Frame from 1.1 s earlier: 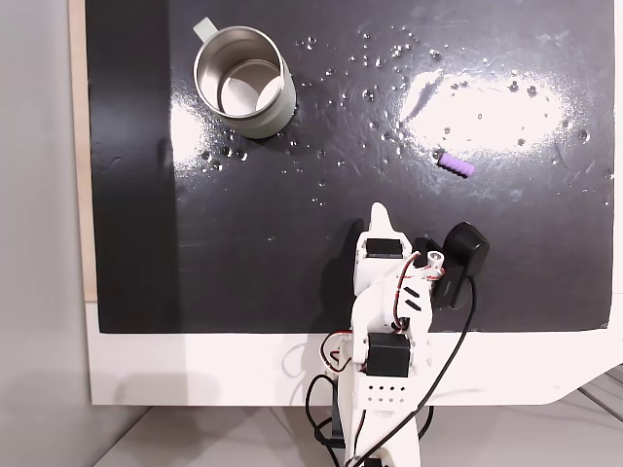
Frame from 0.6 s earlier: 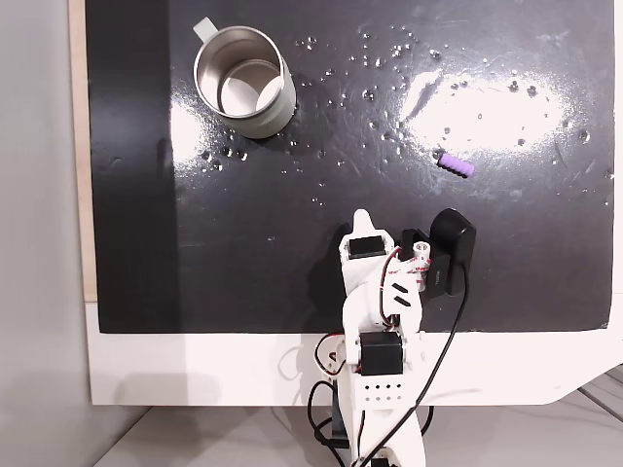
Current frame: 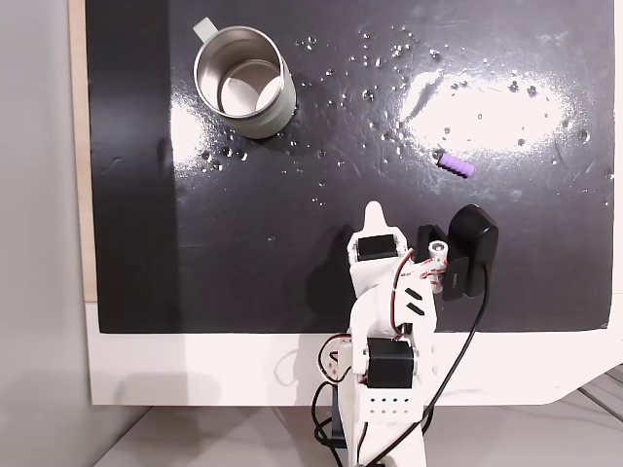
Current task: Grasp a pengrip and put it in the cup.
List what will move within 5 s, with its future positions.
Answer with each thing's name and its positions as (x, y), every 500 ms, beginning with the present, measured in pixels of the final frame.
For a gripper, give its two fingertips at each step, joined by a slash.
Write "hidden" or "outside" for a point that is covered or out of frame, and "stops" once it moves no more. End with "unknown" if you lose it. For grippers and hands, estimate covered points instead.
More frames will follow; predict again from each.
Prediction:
purple pen grip: (456, 165) hidden hidden (456, 165) (456, 165) (456, 165) (451, 156) (439, 132) hidden hidden hidden
gripper: (381, 212)/(381, 212) (422, 186)/(422, 186) (440, 182)/(440, 181) (449, 181)/(457, 148) (461, 186)/(469, 155) (456, 185)/(462, 156) (454, 182)/(454, 181) (455, 147)/(456, 147) (362, 99)/(362, 99) (289, 71)/(289, 71) (242, 76)/(242, 76)

